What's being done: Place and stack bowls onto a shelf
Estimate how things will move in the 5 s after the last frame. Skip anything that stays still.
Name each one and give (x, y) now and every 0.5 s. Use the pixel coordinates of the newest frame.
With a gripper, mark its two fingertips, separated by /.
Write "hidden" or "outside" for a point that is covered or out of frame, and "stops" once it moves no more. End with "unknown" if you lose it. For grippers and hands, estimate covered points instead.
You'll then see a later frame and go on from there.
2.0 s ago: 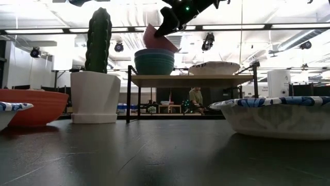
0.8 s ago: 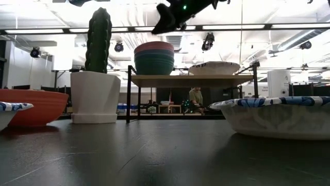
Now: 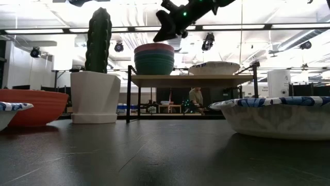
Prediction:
blue-patterned white paper bowl: (8, 114) (8, 114) (8, 114) (8, 114) (8, 114) (8, 114) (10, 109) (18, 83) (26, 58) (129, 8) (184, 6)
right gripper: (153, 41)/(156, 42) (176, 20)/(178, 22) (213, 19)/(216, 22) (217, 17)/(219, 20) (217, 13)/(219, 16) (217, 11)/(219, 14) (217, 12)/(219, 15) (217, 12)/(219, 15) (218, 13)/(219, 16) (222, 15)/(224, 18) (253, 6)/(255, 12)

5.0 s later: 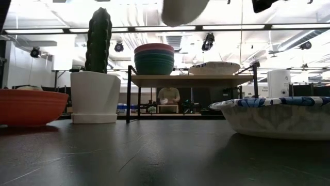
blue-patterned white paper bowl: (184, 6) (197, 24) (202, 41) (205, 47) (213, 57) (213, 58) (212, 59) (210, 62) (207, 67) (205, 68) (205, 69)
blue-patterned white paper bowl: (214, 69) (214, 69) (214, 69) (214, 69) (212, 69) (211, 69) (210, 70) (208, 70) (206, 70) stops
left gripper: outside (207, 27)/(206, 25) (208, 38)/(207, 36) (211, 39)/(209, 38) (214, 40)/(211, 39) (215, 38)/(212, 37) (217, 36)/(214, 35) (216, 39)/(213, 38) (214, 45)/(212, 44) (212, 52)/(209, 51) (209, 59)/(206, 58)

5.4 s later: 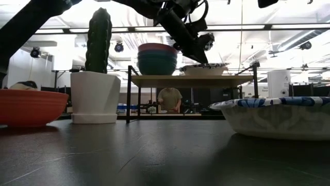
blue-patterned white paper bowl: (281, 117) (281, 117) (281, 117) (281, 117) (281, 117) (281, 117) (281, 117) (280, 117) (254, 89) (228, 61) (202, 33)
left gripper: (207, 65)/(204, 64) (204, 54)/(200, 54) (203, 28)/(198, 29) outside outside outside outside outside outside outside outside
right gripper: outside outside (254, 4)/(258, 16) (243, 7)/(255, 25) (228, 37)/(251, 49) (217, 58)/(220, 59) (254, 106)/(262, 102) (251, 107)/(256, 105) (239, 81)/(244, 79) (228, 54)/(231, 53) (217, 27)/(219, 26)

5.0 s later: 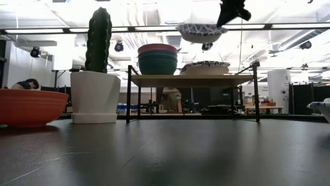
red bowl: (29, 107) (29, 107) (29, 107) (29, 107) (29, 107) (29, 107) (29, 107) (24, 105) (78, 56) (140, 11) (152, 12)
blue-patterned white paper bowl: (202, 33) (204, 51) (204, 65) stops
left gripper: outside outside outside outside (57, 66)/(59, 62) (48, 78)/(52, 76) (40, 96)/(44, 93) (18, 97)/(23, 93) outside outside (148, 13)/(147, 12)
right gripper: (217, 27)/(219, 26) (217, 42)/(221, 42) (216, 51)/(221, 52) (216, 44)/(230, 48) (217, 38)/(239, 43) stops

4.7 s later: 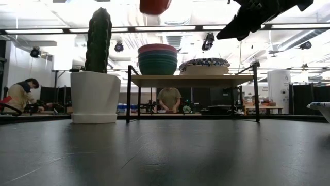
red bowl: (155, 3) (150, 18) (153, 26) (155, 34) (158, 41) (158, 41) (158, 42) (158, 43) (158, 43) (157, 48) (157, 50)
left gripper: outside (148, 13)/(147, 12) (152, 15)/(150, 15) (156, 17)/(153, 17) (160, 19)/(157, 20) (174, 20)/(170, 22) (177, 26)/(173, 29) (178, 26)/(175, 29) (179, 27)/(176, 29) (180, 35)/(177, 36) (180, 32)/(178, 33)

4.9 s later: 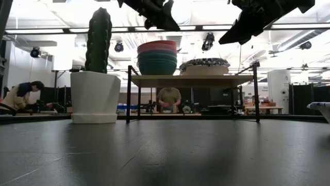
left gripper: (180, 30)/(177, 31) (181, 41)/(179, 43) (171, 47)/(168, 48) (167, 45)/(164, 46) (170, 21)/(167, 23) outside outside outside outside outside outside
right gripper: (219, 42)/(241, 44) (219, 43)/(242, 44) (219, 43)/(242, 45) (219, 43)/(243, 45) (219, 43)/(244, 47) (240, 60)/(262, 59) (246, 53)/(268, 50) (251, 67)/(255, 65) (292, 83)/(305, 78) (304, 97)/(318, 94) (312, 108)/(328, 106)

